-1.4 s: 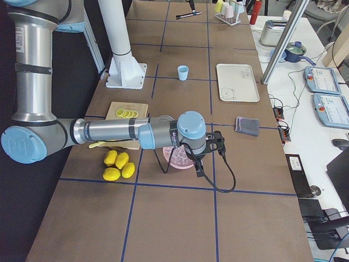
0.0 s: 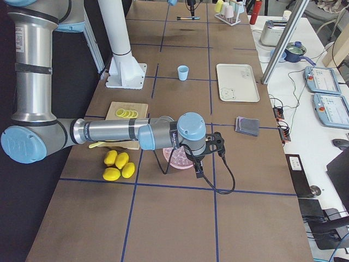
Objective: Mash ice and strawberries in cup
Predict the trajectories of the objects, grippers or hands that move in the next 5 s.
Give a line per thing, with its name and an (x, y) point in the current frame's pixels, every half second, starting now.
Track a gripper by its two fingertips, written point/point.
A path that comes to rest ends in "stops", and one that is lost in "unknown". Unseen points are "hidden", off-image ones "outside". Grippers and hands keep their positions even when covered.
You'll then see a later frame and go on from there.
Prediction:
robot's left gripper: (193, 20)/(193, 21) (193, 22)/(193, 24) (192, 22)/(192, 24) (192, 23)/(192, 24) (192, 23)/(192, 24) (193, 21)/(192, 24) (193, 18)/(193, 24) (194, 15)/(192, 21) (194, 6)/(192, 11) outside/(195, 1) outside

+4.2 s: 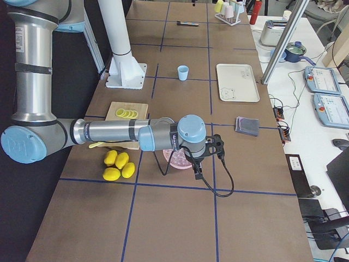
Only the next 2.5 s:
robot's left gripper: (195, 2)/(193, 7) outside stops
robot's right gripper: (195, 155)/(198, 175) (194, 156)/(197, 175) (192, 156)/(195, 176) (191, 158)/(193, 178) stops

